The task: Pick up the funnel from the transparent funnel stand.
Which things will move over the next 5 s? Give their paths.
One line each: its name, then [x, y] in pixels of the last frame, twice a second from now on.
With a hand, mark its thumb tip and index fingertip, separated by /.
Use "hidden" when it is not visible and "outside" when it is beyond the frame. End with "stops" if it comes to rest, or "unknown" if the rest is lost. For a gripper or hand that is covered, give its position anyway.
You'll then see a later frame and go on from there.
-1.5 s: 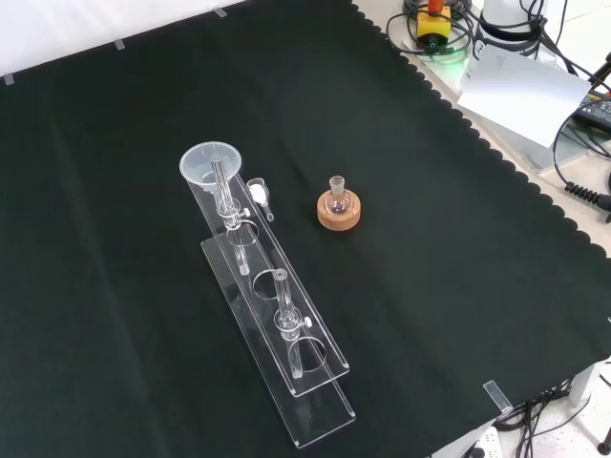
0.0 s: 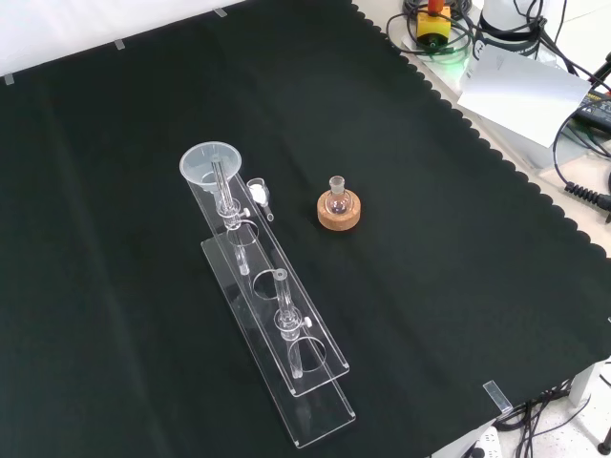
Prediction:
white five-fingered robot hand: outside [257, 56]/[194, 56] [252, 91]/[183, 90] [254, 129]/[174, 127] [265, 149]/[170, 150] [272, 154]/[167, 160] [273, 158]/[168, 169] [275, 161]/[168, 177] [265, 165]/[160, 180] [260, 169]/[157, 184] [260, 170]/[164, 186]

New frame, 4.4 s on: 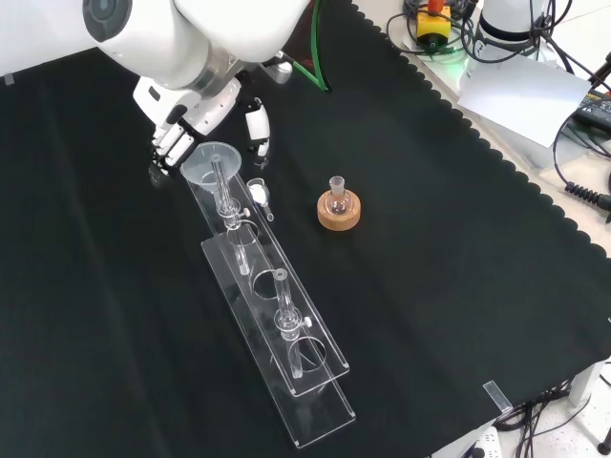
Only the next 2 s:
translucent plastic funnel: [211, 169] [211, 169] [218, 166] [227, 150] [216, 110]
glass separatory funnel with stopcock: [229, 212] [229, 212] [236, 209] [241, 206] [243, 205]
white five-fingered robot hand: [260, 169]/[157, 183] [260, 170]/[160, 186] [260, 171]/[177, 186] [269, 155]/[186, 168] [259, 119]/[170, 121]

